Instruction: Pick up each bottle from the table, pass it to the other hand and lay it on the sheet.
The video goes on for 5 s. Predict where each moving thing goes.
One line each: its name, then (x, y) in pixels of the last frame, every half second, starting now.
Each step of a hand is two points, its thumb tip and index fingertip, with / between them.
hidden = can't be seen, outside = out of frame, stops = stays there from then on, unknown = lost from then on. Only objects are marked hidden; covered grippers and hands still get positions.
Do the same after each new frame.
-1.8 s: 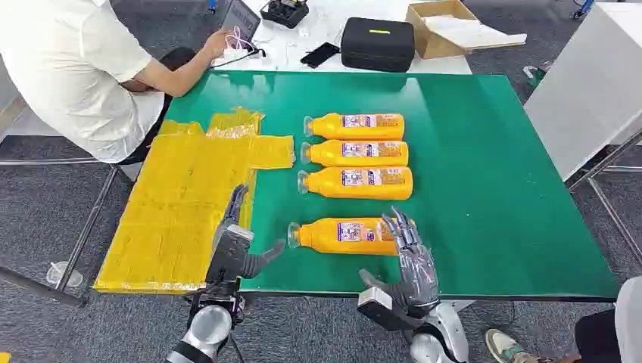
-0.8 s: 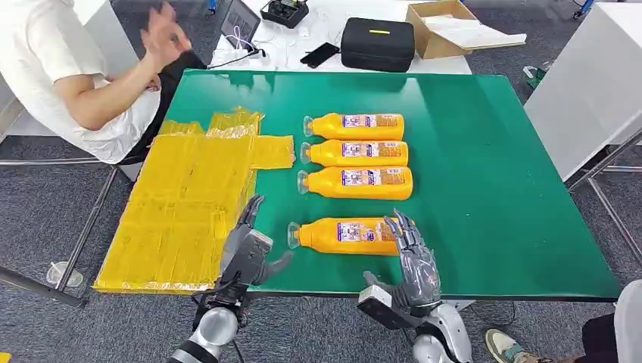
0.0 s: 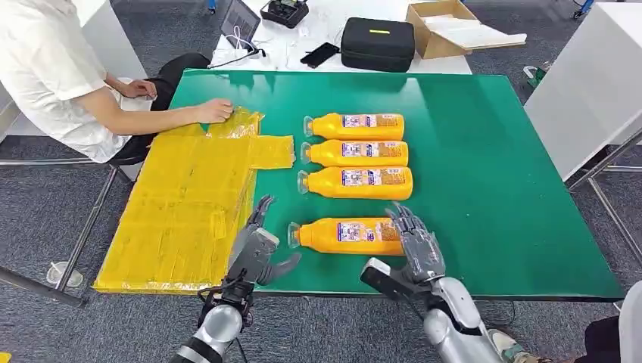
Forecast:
orange detergent bottle: (353, 236) (353, 236) (353, 234) (356, 235) (359, 237) (360, 237) (356, 227) (352, 218) (383, 212) (362, 216) (312, 224)
left robot hand: (299, 255)/(273, 197) (304, 256)/(279, 197) (309, 258)/(285, 198) (314, 256)/(291, 196) (318, 255)/(296, 195) (319, 255)/(298, 195) (298, 253)/(281, 203) (278, 251)/(264, 211) (265, 253)/(243, 198) (281, 261)/(263, 200) (297, 257)/(274, 204)
right robot hand: (369, 264)/(386, 210) (368, 258)/(381, 208) (367, 252)/(376, 207) (376, 252)/(381, 213) (383, 252)/(386, 219) (384, 252)/(387, 219) (382, 259)/(387, 217) (380, 267)/(386, 216) (394, 257)/(410, 215) (380, 265)/(393, 218) (341, 272)/(348, 219)

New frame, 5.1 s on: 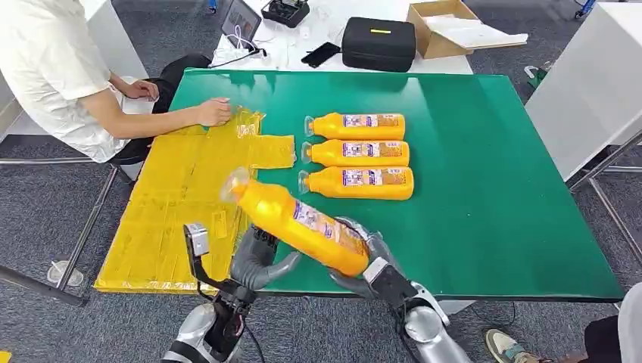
orange detergent bottle: (301, 226) (288, 229) (286, 224) (279, 222) (270, 222) (245, 214) (237, 187) (237, 191) (221, 218) (219, 218) (220, 210)
left robot hand: (299, 254)/(273, 204) (284, 245)/(273, 182) (292, 241)/(285, 185) (289, 236)/(278, 187) (283, 232)/(265, 189) (258, 225)/(237, 180) (251, 208)/(236, 158) (248, 212)/(249, 164) (242, 233)/(246, 195) (241, 233)/(247, 191) (254, 226)/(248, 187)
right robot hand: (332, 273)/(337, 219) (318, 275)/(325, 221) (310, 274)/(318, 221) (310, 275)/(322, 218) (313, 276)/(329, 214) (345, 254)/(372, 200) (352, 243)/(384, 190) (344, 239)/(372, 183) (339, 242)/(365, 187) (336, 243)/(361, 188) (333, 244)/(357, 189)
seated person's right hand: (228, 99)/(232, 107) (228, 99)/(232, 107) (229, 100)/(233, 107) (230, 100)/(233, 107) (230, 100)/(233, 107) (230, 100)/(233, 107) (230, 100)/(234, 107) (229, 97)/(234, 104) (221, 81)/(227, 87) (267, 113)/(274, 118) (295, 163)/(305, 153)
seated person's left hand: (151, 84)/(159, 95) (151, 84)/(159, 95) (151, 85)/(159, 96) (151, 85)/(158, 97) (151, 85)/(157, 97) (152, 85)/(159, 94) (162, 81)/(172, 83) (194, 91)/(209, 82) stops
second person's hand: outside outside outside outside outside outside outside (587, 176)/(584, 156) (585, 187)/(580, 166) (594, 182)/(590, 165) (622, 173)/(619, 155)

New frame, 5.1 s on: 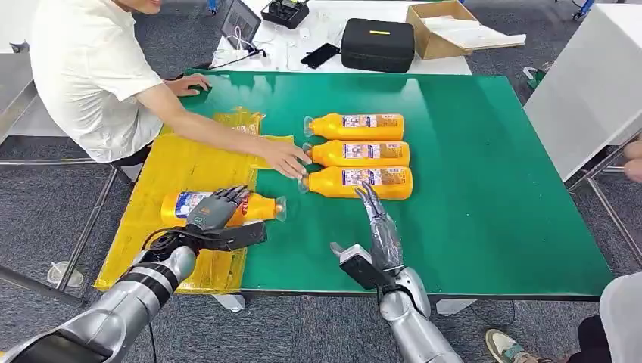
orange detergent bottle: (221, 209) (221, 210) (221, 210) (221, 210) (219, 191) (215, 146) (219, 118) stops
orange detergent bottle: (357, 183) (358, 183) (369, 205) (373, 226) stops
left robot hand: (257, 225)/(249, 187) (261, 230)/(260, 185) (275, 236)/(260, 177) (289, 245)/(264, 182) (296, 250)/(263, 188) (291, 245)/(251, 187) (293, 245)/(255, 186) (297, 246)/(261, 188) (304, 254)/(273, 196) (310, 260)/(282, 202) (311, 262)/(284, 203)
right robot hand: (332, 244)/(356, 189) (334, 248)/(358, 194) (344, 252)/(359, 199) (365, 246)/(372, 194) (385, 242)/(406, 190) (394, 248)/(429, 200) (397, 248)/(427, 200) (395, 246)/(416, 196) (392, 245)/(412, 198) (390, 245)/(408, 200) (386, 247)/(403, 201)
seated person's right hand: (300, 174)/(311, 160) (299, 188)/(311, 180) (309, 208)/(323, 202) (300, 225)/(319, 219) (258, 191)/(277, 192) (214, 127)/(222, 145) (217, 87)/(228, 92) (218, 68)/(225, 73) stops
seated person's left hand: (198, 92)/(212, 84) (198, 92)/(211, 84) (197, 92)/(211, 84) (197, 92)/(211, 84) (195, 91)/(208, 83) (189, 87)/(199, 79) (173, 76)/(182, 69) (177, 73)/(185, 67) stops

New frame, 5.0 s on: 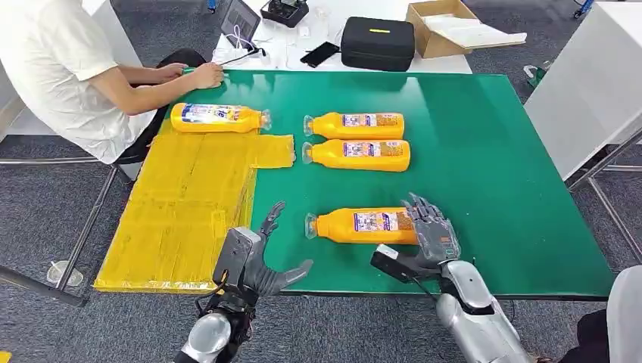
orange detergent bottle: (371, 226) (371, 226) (370, 225) (366, 223) (366, 218) (366, 212) (366, 211) (362, 204) (356, 206) (343, 209) (314, 210)
left robot hand: (311, 262)/(284, 203) (313, 261)/(286, 203) (314, 258)/(289, 201) (316, 257)/(290, 198) (317, 256)/(290, 197) (317, 255)/(290, 197) (316, 251)/(287, 194) (294, 235)/(261, 185) (292, 245)/(269, 198) (296, 242)/(270, 194) (293, 220)/(266, 177)
right robot hand: (386, 247)/(403, 201) (385, 242)/(402, 197) (383, 238)/(399, 194) (382, 235)/(396, 193) (383, 233)/(395, 195) (384, 232)/(395, 199) (384, 232)/(395, 199) (385, 241)/(395, 201) (377, 246)/(391, 206) (362, 250)/(376, 210) (334, 260)/(348, 215)

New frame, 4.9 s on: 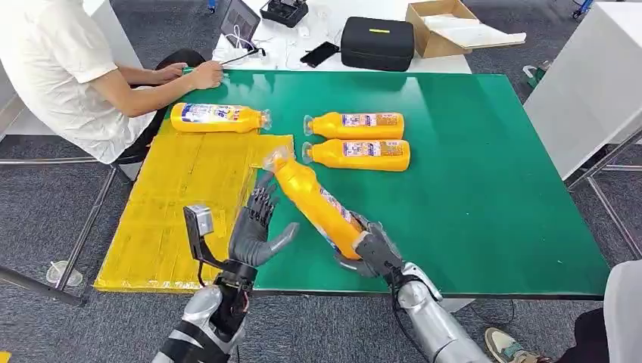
orange detergent bottle: (318, 207) (298, 224) (301, 219) (308, 208) (306, 210) (299, 207) (295, 209) (288, 214) (282, 231) (286, 236) (285, 228)
left robot hand: (298, 225)/(272, 174) (271, 204)/(244, 187) (282, 217)/(253, 189) (302, 228)/(270, 183) (296, 226)/(266, 186) (279, 212)/(244, 178) (273, 214)/(239, 179) (263, 220)/(234, 185) (282, 245)/(275, 189) (296, 253)/(292, 190) (298, 238)/(294, 202)
right robot hand: (337, 258)/(352, 213) (321, 271)/(332, 224) (318, 267)/(334, 222) (318, 258)/(337, 215) (312, 259)/(328, 214) (313, 257)/(323, 208) (313, 257)/(321, 207) (312, 261)/(319, 210) (307, 274)/(311, 222) stops

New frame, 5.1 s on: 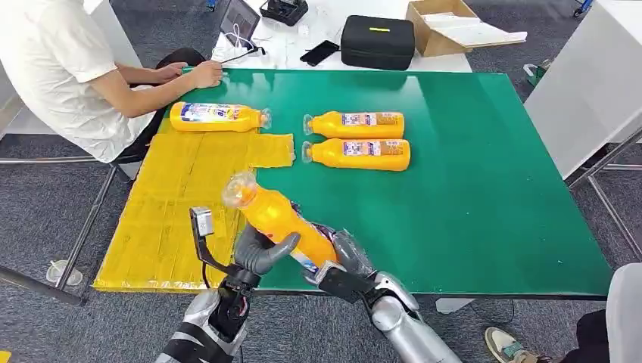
orange detergent bottle: (285, 226) (263, 213) (245, 197) (234, 182) (224, 191) (220, 195) (220, 195) (220, 197) (221, 205) (218, 201) (214, 199)
orange detergent bottle: (358, 154) (358, 154) (358, 154) (358, 154) (358, 154) (358, 154) (358, 154) (360, 163) (366, 202) (369, 212) (368, 212)
left robot hand: (298, 235)/(294, 205) (276, 210)/(250, 188) (260, 197)/(233, 174) (251, 199)/(225, 160) (240, 209)/(230, 169) (238, 211)/(233, 168) (242, 208)/(234, 160) (250, 207)/(239, 156) (273, 216)/(257, 163) (297, 241)/(279, 175) (312, 254)/(293, 187)
right robot hand: (305, 275)/(312, 224) (297, 286)/(304, 216) (307, 271)/(322, 211) (350, 236)/(382, 180) (357, 225)/(399, 172) (359, 222)/(406, 171) (358, 224)/(404, 173) (359, 228)/(405, 177) (367, 237)/(408, 188) (377, 241)/(386, 190) (393, 237)/(402, 185)
seated person's right hand: (217, 63)/(224, 69) (217, 63)/(224, 69) (217, 63)/(224, 69) (217, 63)/(224, 69) (217, 63)/(223, 69) (238, 84)/(246, 86) (275, 119)/(286, 115) (306, 157)/(319, 149) (310, 198)/(324, 193) (285, 193)/(300, 193) (239, 180)/(247, 200)
seated person's left hand: (179, 73)/(188, 64) (179, 73)/(188, 64) (179, 73)/(188, 64) (179, 73)/(188, 64) (179, 73)/(188, 65) (180, 74)/(189, 67) (183, 75)/(192, 71) (185, 77)/(195, 74) stops

